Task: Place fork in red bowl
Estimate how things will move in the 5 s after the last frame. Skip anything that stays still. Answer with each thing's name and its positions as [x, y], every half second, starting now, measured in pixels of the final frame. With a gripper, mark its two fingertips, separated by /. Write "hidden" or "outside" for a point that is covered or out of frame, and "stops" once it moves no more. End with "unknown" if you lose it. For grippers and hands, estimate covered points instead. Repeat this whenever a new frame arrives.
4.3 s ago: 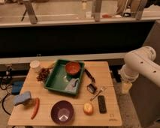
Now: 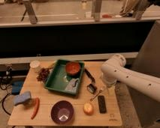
black rectangular eraser: [102, 104] [102, 104] [102, 104] [102, 104] [102, 104] [102, 104] [102, 104] [102, 104] [102, 104] [102, 105] [102, 107]
robot's right gripper: [110, 95]/[100, 79] [107, 95]/[98, 80] [106, 96]/[97, 81] [106, 96]/[96, 81] [103, 94]/[97, 86] [102, 95]/[97, 88] [101, 95]/[96, 88] [101, 96]/[95, 88] [101, 96]/[95, 89] [101, 97]/[95, 90] [100, 97]/[95, 90]

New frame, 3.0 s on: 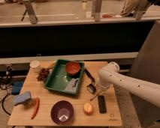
metal fork: [99, 93] [99, 93] [99, 93] [99, 93] [98, 93] [98, 94] [97, 92] [95, 89] [93, 87] [91, 84] [90, 81]
black rectangular eraser: [102, 104] [102, 104] [102, 104] [102, 105] [102, 107] [101, 110] stops
robot's right gripper: [101, 95]/[96, 88] [101, 96]/[95, 88] [101, 96]/[95, 89] [101, 97]/[95, 90] [100, 97]/[95, 90] [98, 94]/[97, 93] [98, 94]/[97, 93] [98, 89]/[97, 89] [97, 83]/[96, 82] [95, 78]/[94, 77] [92, 74]/[92, 74]

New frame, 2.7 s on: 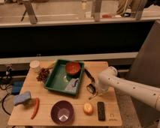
metal fork: [98, 94] [96, 91] [94, 88] [93, 85] [91, 83] [89, 80] [87, 77] [85, 75] [83, 72] [82, 69] [80, 66]
robot's right gripper: [98, 94]/[97, 93] [98, 92]/[97, 91] [97, 87]/[97, 87] [96, 82]/[95, 81] [93, 76]/[93, 75] [90, 72]/[90, 71] [87, 70]/[87, 69] [85, 68]/[85, 68] [83, 68]/[83, 67] [81, 68]/[80, 67] [80, 67]/[79, 66]

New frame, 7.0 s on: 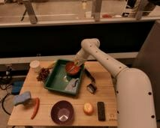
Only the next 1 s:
robot's right gripper: [76, 66]/[75, 65] [77, 68]/[71, 62] [79, 69]/[68, 60]

